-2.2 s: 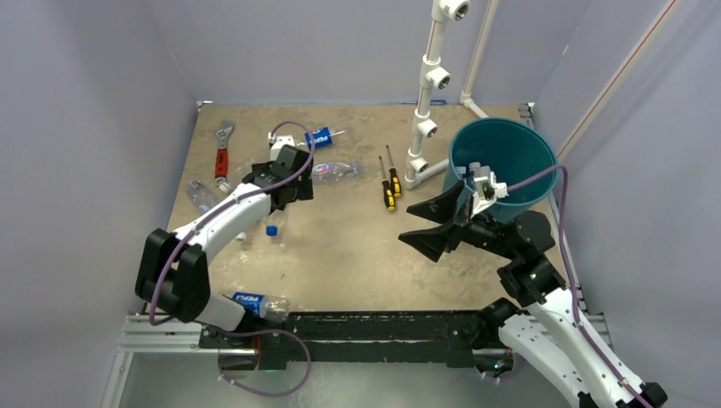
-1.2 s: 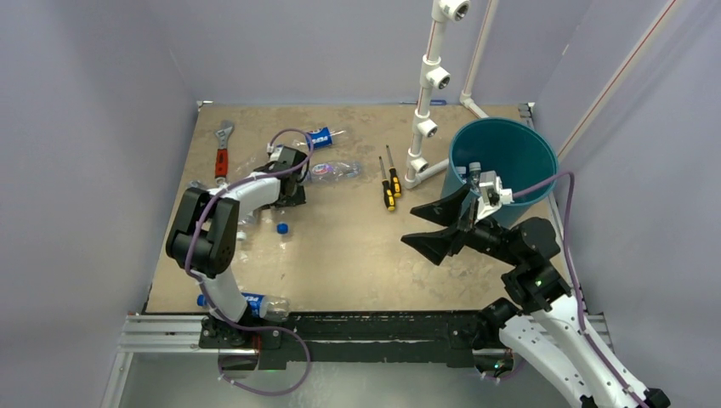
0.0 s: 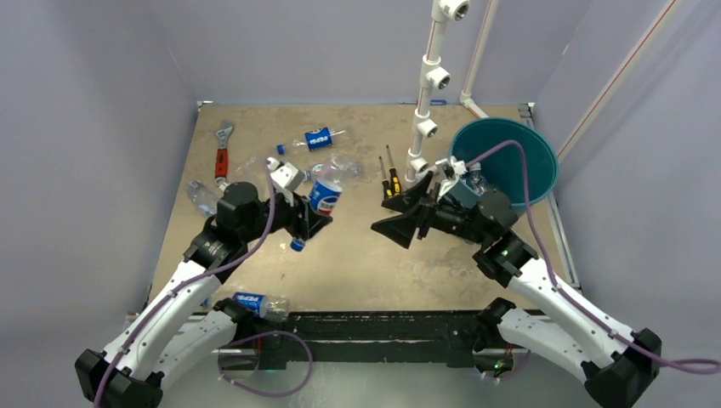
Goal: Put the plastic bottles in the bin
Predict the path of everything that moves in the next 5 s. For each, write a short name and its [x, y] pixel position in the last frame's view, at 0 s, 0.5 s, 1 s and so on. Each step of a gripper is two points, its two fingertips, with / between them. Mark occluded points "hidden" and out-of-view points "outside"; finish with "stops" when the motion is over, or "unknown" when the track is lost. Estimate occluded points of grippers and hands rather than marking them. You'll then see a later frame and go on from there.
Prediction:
Pepsi bottle with blue cap: [321, 202] [340, 215] [344, 214] [351, 201] [368, 183] [395, 163] [396, 158] [370, 159] [362, 168] [363, 170] [367, 189]
robot's left gripper: [318, 206]/[331, 217] [337, 223]/[344, 239] [341, 218]/[348, 235] [341, 216]/[349, 235] [299, 163]/[323, 191] [329, 144]/[328, 165] [341, 147]/[323, 176] [364, 153]/[355, 179] [370, 156]/[366, 170] [364, 158]/[363, 173] [380, 186]/[387, 203]
robot's right gripper: [372, 224]/[381, 203] [362, 199]/[380, 182] [355, 201]/[373, 188] [352, 203]/[364, 193] [405, 186]/[415, 164] [422, 177]/[431, 153] [424, 178]/[429, 153] [402, 177]/[405, 155] [394, 185]/[397, 165] [389, 187]/[405, 160] [408, 190]/[434, 157]

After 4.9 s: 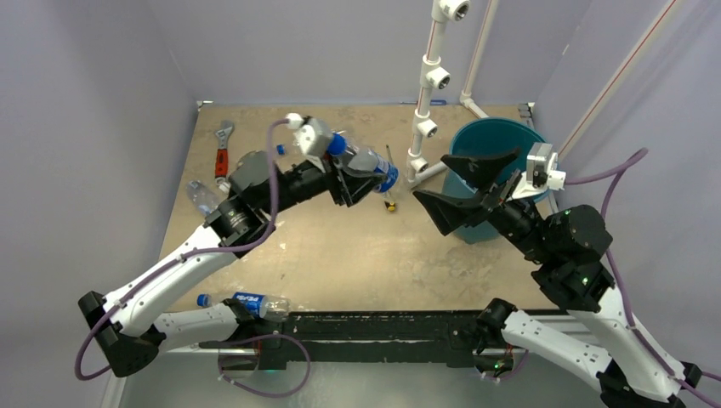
Pepsi bottle with blue cap: [365, 165] [369, 224] [369, 232] [373, 231] [378, 229] [385, 228] [429, 189] [476, 138] hidden [494, 178] [483, 175]
robot's left gripper: [376, 159]/[386, 175] [375, 221]/[377, 240] [378, 225]/[378, 244] [381, 222]/[381, 241] [384, 222]/[385, 240] [381, 218]/[383, 246] [354, 191]/[367, 232] [319, 168]/[346, 203] [278, 161]/[314, 178] [280, 164]/[316, 176] [277, 167]/[315, 171]
robot's right gripper: [414, 187]/[440, 155] [386, 198]/[404, 165] [370, 203]/[378, 176] [364, 204]/[370, 181] [357, 197]/[361, 183] [364, 198]/[368, 186] [429, 161]/[438, 151] [519, 77]/[536, 80] [551, 90]/[565, 97] [512, 124]/[544, 140] [473, 138]/[505, 134]

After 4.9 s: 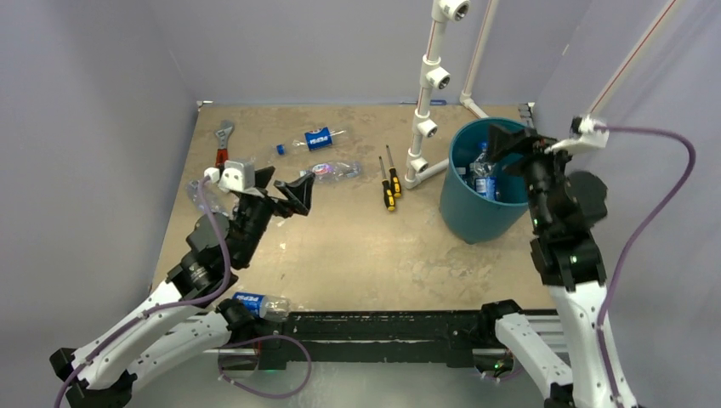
clear bottle with white label: hidden hidden [246, 207] [246, 207] [247, 207] [263, 201] [300, 187] [292, 178] [290, 178] [289, 178] [303, 187]
robot's left gripper: [276, 165]/[314, 172] [248, 182]/[283, 172] [226, 195]/[257, 180] [228, 194]/[260, 187] [236, 199]/[261, 194] [254, 184]/[271, 177] [296, 173]/[303, 167] [284, 160]/[283, 159] [283, 160]/[281, 160] [284, 160]/[281, 161] [274, 161]/[286, 161]
robot's right gripper: [490, 124]/[524, 130] [434, 195]/[455, 176] [425, 219]/[440, 193] [425, 226]/[440, 199] [424, 227]/[440, 200] [409, 225]/[421, 199] [349, 251]/[361, 228] [322, 232]/[340, 213] [308, 219]/[322, 203] [308, 218]/[313, 212] [326, 224]/[332, 216]

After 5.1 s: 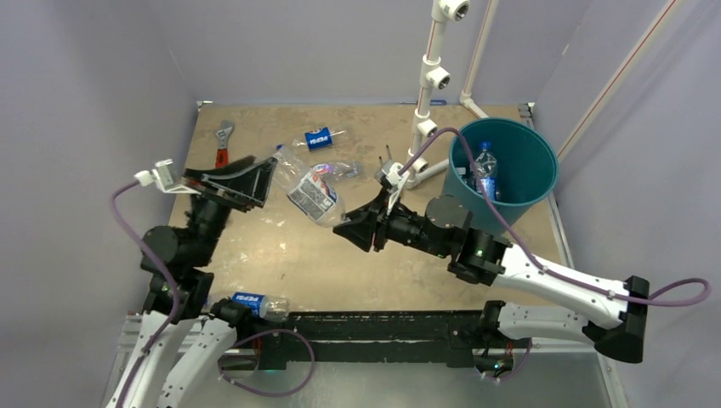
clear bottle with white label: [309, 190] [348, 199] [357, 208] [354, 203] [354, 203] [357, 207] [362, 209] [367, 212] [386, 205] [445, 179] [506, 156]
robot's left gripper: [253, 154]/[274, 156] [305, 154]/[329, 192] [320, 164]/[330, 209] [346, 178]/[341, 218] [344, 181]/[340, 206] [345, 186]/[346, 211] [372, 209]/[380, 235] [382, 216]/[388, 240] [378, 216]/[386, 245] [319, 178]/[345, 212] [314, 180]/[344, 207]
robot's right gripper: [335, 225]/[341, 217] [377, 228]/[385, 219] [390, 235]/[398, 226] [380, 225]/[388, 215] [381, 227]/[388, 216] [385, 228]/[409, 192] [421, 202]/[442, 169] [370, 194]/[390, 167] [365, 184]/[373, 173] [492, 116]/[507, 113] [526, 104]/[545, 109]

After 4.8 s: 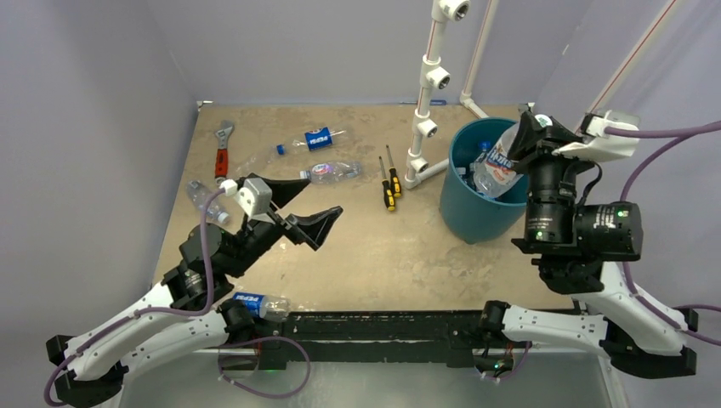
clear bottle with white label: [504, 160] [512, 149] [508, 163] [503, 177] stops
robot's left gripper: [312, 179]/[342, 207] [317, 181]/[347, 208] [322, 185]/[352, 211] [314, 185]/[347, 205] [289, 188]/[326, 194] [265, 199]/[300, 191] [292, 208]/[314, 188] [302, 183]/[313, 159] [294, 187]/[297, 167] [304, 182]/[307, 158] [307, 178]/[309, 166]
robot's right gripper: [526, 109]/[545, 113] [543, 83]/[560, 89] [520, 122]/[533, 127] [499, 119]/[534, 137] [457, 153]/[488, 139] [414, 224]/[426, 199] [412, 244]/[419, 216] [409, 248]/[416, 220] stops

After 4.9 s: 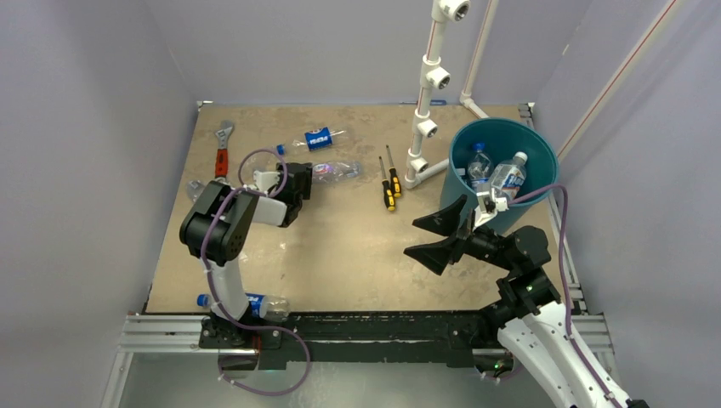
clear bottle with white label: [505, 181] [505, 181] [505, 181] [505, 181] [505, 181] [505, 181] [505, 181] [509, 178] [517, 172] stops
clear bottle with purple label: [332, 172] [328, 176] [325, 179] [332, 215] [328, 240] [325, 263] [333, 250] [334, 247] [334, 254] stops
Pepsi bottle with blue cap: [247, 304] [247, 304] [247, 304] [246, 303] [243, 297] [240, 291] stops
teal bin: [498, 178] [498, 178] [498, 178] [498, 178] [498, 178] [498, 178] [498, 178] [503, 175] [511, 170] stops
robot's left gripper: [307, 179]/[309, 165] [303, 183]/[305, 171] [295, 165]/[304, 156] [317, 179]/[324, 186] [325, 191]/[325, 192] [306, 191]/[321, 195] [298, 216]/[324, 213] [311, 227]/[337, 224] [315, 241]/[340, 238] [314, 249]/[339, 247] [315, 258]/[343, 261]
robot's right gripper: [404, 248]/[412, 222] [404, 247]/[412, 221] [396, 245]/[403, 221] [350, 250]/[358, 222] [326, 229]/[344, 207] [340, 232]/[363, 213] [354, 253]/[378, 241] [351, 264]/[374, 260] [347, 242]/[366, 248] [338, 233]/[356, 238] [343, 226]/[361, 228]

